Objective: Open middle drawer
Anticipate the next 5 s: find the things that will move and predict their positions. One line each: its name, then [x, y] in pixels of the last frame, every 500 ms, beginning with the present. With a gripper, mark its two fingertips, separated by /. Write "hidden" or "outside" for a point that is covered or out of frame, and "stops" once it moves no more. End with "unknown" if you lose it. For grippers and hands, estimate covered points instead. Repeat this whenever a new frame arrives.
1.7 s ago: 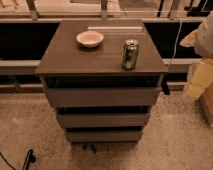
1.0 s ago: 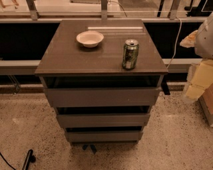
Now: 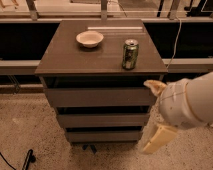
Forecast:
robot gripper: [144, 83]/[142, 152] [134, 87]/[131, 150] [128, 97]/[122, 151] [123, 109]/[114, 154] [124, 115]/[113, 156] [127, 119]/[115, 157] [129, 123]/[117, 158] [132, 122]/[118, 155] [132, 119]/[118, 152] [130, 114]/[118, 147] [129, 111]/[118, 143]

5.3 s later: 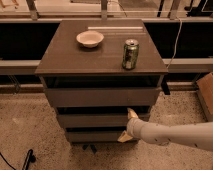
gray drawer: [103, 119] [103, 119] [103, 119] [103, 119] [103, 119] [103, 119] [103, 119] [103, 120] [103, 123] [103, 127] [103, 128]
robot gripper: [128, 108]/[118, 141] [126, 107]/[118, 138] [124, 107]/[117, 137] [125, 106]/[119, 136] [126, 106]/[120, 135] [125, 107]/[121, 133] [121, 111]/[120, 128] [121, 112]/[120, 128] [120, 118]/[119, 132] [118, 127]/[118, 139] [118, 125]/[120, 147]

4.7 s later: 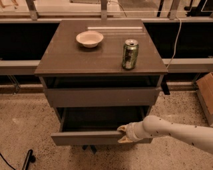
robot gripper: [117, 129]/[118, 141] [118, 123]/[121, 150] [117, 121]/[121, 150] [117, 122]/[120, 143] [118, 124]/[120, 133] [117, 123]/[118, 130] [115, 122]/[116, 126] [114, 122]/[115, 125] [113, 124]/[114, 126] [112, 126]/[113, 128] [111, 130]/[113, 133]

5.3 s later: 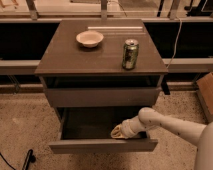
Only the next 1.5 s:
gray drawer: [103, 132] [103, 135] [103, 138] [103, 140]
robot gripper: [111, 135]/[112, 137] [110, 140]/[112, 143] [109, 145]/[110, 149] [107, 149]/[109, 152]

